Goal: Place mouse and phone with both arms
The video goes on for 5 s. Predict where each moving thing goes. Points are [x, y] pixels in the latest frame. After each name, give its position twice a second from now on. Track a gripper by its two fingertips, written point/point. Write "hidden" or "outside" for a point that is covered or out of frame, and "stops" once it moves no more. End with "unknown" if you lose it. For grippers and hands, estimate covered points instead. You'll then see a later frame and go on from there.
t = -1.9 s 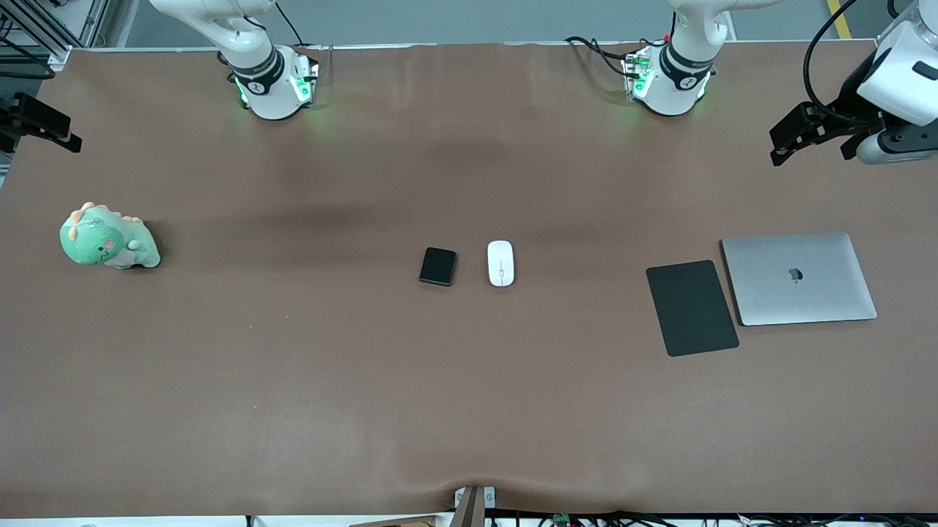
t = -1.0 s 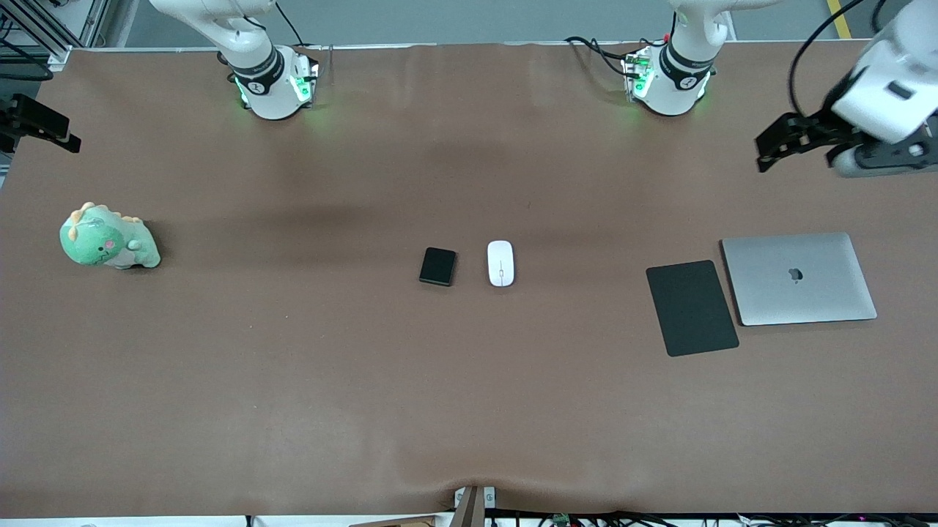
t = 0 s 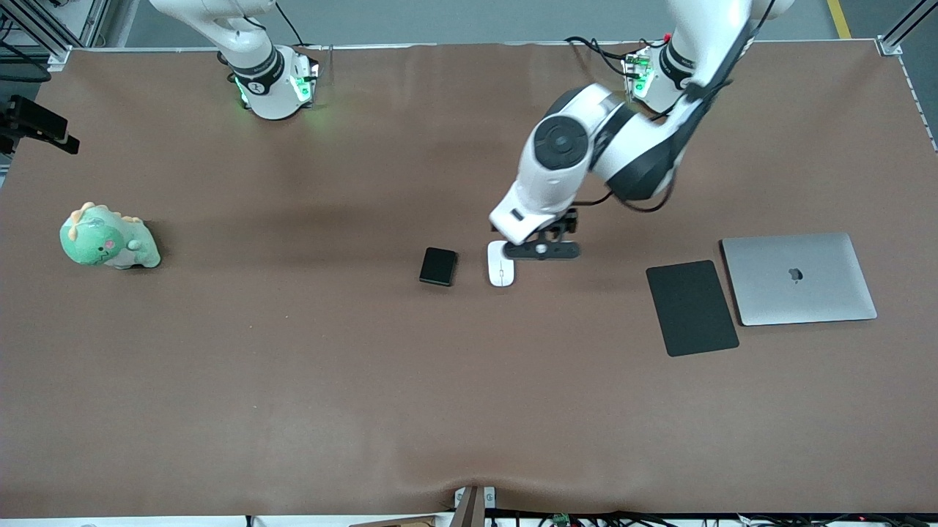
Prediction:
white computer mouse: [501, 263] [501, 263] [501, 263] [501, 263] [501, 263] [505, 280] [548, 308] [609, 325] [671, 338] [696, 329] [696, 323]
robot's left gripper: [507, 233]/[552, 234] [482, 249]/[520, 251] [484, 249]/[519, 249] [486, 252]/[519, 251] [484, 257]/[513, 256] [491, 273]/[516, 273] [532, 299]/[559, 299] [590, 318]/[620, 314] [648, 333]/[677, 326] [680, 329]/[707, 322] [682, 324]/[707, 317]
robot's right gripper: [15, 149]/[77, 149] [33, 165]/[92, 165] [54, 183]/[110, 183] [88, 199]/[142, 196] [129, 221]/[178, 218] [177, 230]/[225, 231] [222, 235]/[270, 236] [280, 240]/[327, 242] [324, 249]/[369, 252] [360, 261]/[402, 263] [385, 261]/[426, 265]

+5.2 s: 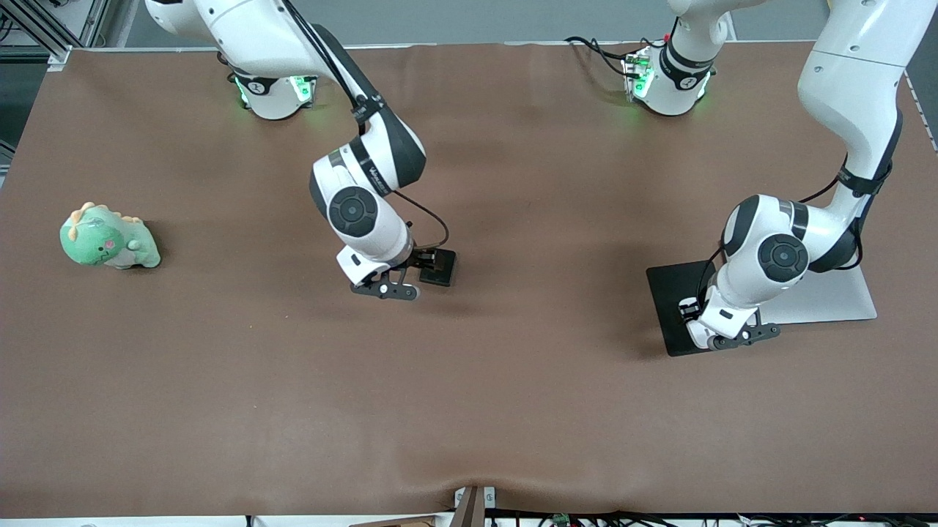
small black phone: [438, 266] [438, 266] [438, 266] [438, 266] [438, 266] [429, 270] [398, 270] [361, 269] [321, 263] [290, 258] [256, 256]
robot's left gripper: [683, 321]/[708, 315] [677, 314]/[701, 309] [678, 310]/[702, 305] [679, 316]/[716, 309] [695, 334]/[739, 323] [730, 309]/[783, 294] [771, 239]/[833, 231] [787, 185]/[852, 178] [786, 178]/[851, 172] [784, 183]/[848, 176] [783, 186]/[847, 179]
robot's right gripper: [394, 262]/[433, 267] [412, 269]/[449, 273] [415, 265]/[451, 271] [420, 262]/[455, 271] [425, 264]/[454, 271] [416, 263]/[445, 271] [381, 267]/[412, 277] [344, 265]/[374, 276] [305, 256]/[335, 266] [276, 254]/[306, 262] [243, 255]/[271, 259]

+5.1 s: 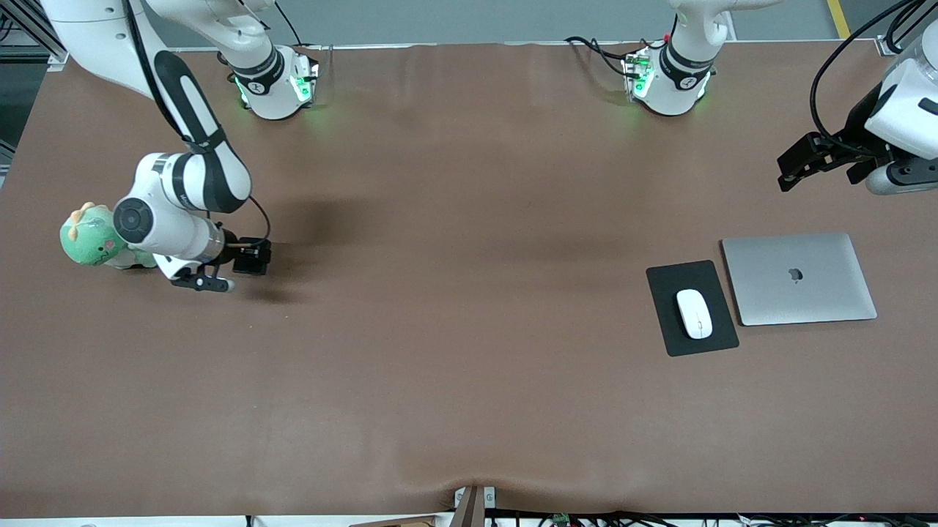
small black phone: [252, 256] [229, 251] stops
robot's right gripper: [238, 255]/[267, 258] [216, 250]/[244, 253] [207, 247]/[235, 249] [204, 245]/[237, 247] [178, 256]/[215, 257] [140, 268]/[181, 267] [90, 263]/[137, 260] [48, 238]/[100, 233] [6, 191]/[64, 185] [1, 164]/[60, 158] [9, 152]/[65, 147]

